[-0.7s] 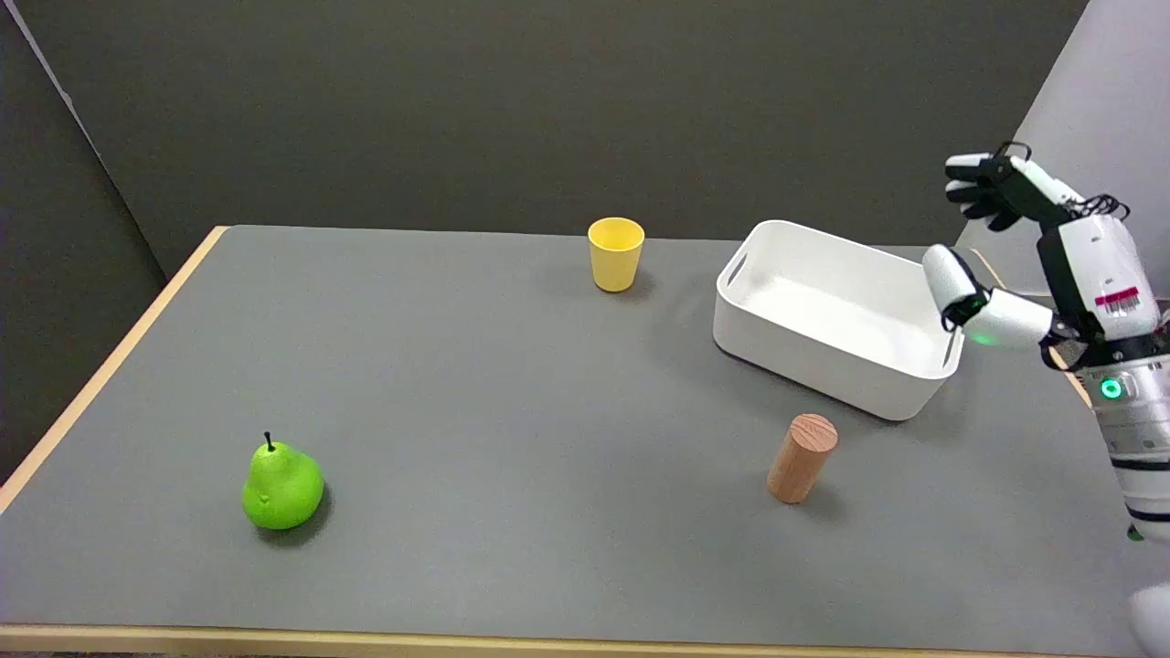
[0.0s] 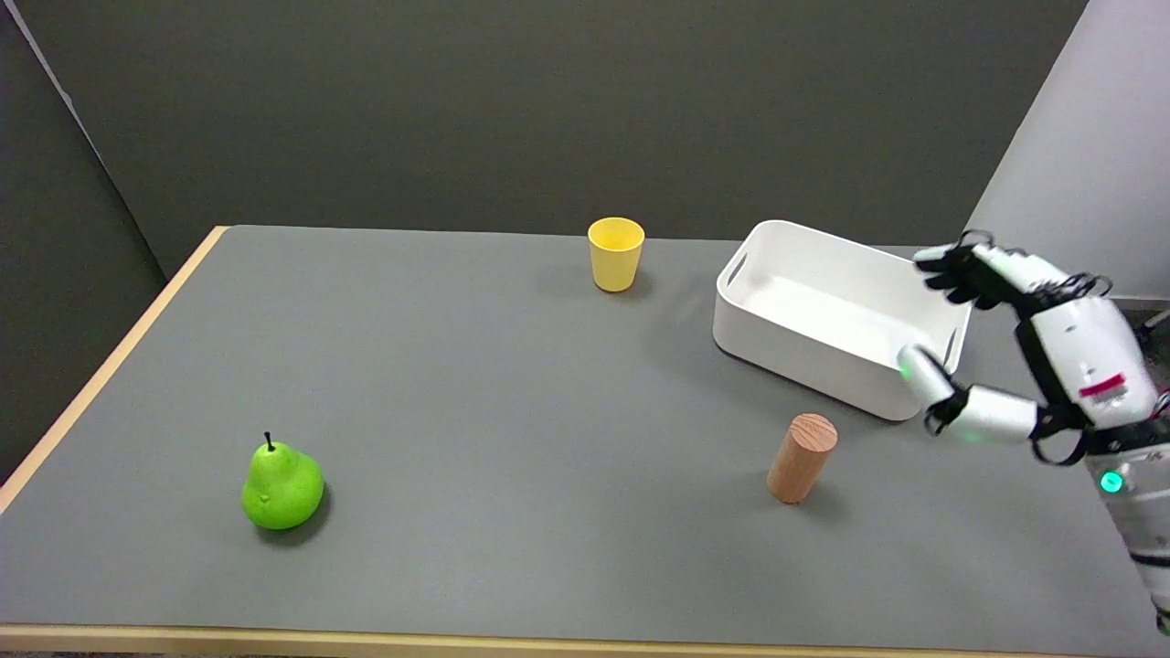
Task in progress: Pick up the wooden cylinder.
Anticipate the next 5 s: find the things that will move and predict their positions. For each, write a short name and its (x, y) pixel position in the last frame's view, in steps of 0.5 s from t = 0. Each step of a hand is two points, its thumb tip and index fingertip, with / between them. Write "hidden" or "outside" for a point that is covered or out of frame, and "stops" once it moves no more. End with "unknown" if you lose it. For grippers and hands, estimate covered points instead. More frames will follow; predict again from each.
robot hand: (907, 353)/(918, 258) (844, 419)/(843, 327) (810, 438)/(809, 347) (808, 428)/(812, 341) (808, 428)/(814, 347) (802, 439)/(809, 355) (795, 452)/(802, 365) (786, 462)/(792, 376) (781, 466)/(787, 383) (781, 465)/(787, 387) (783, 466)/(790, 395)

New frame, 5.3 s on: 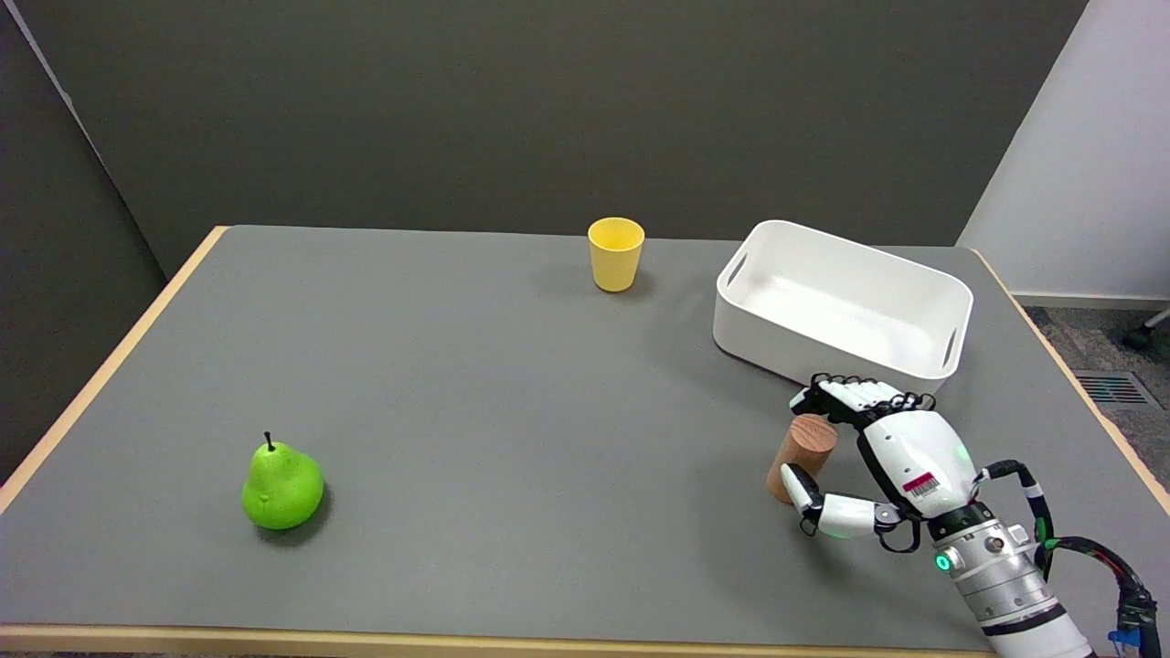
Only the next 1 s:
robot hand: (786, 468)/(793, 404) (771, 470)/(801, 409) (762, 464)/(790, 404)

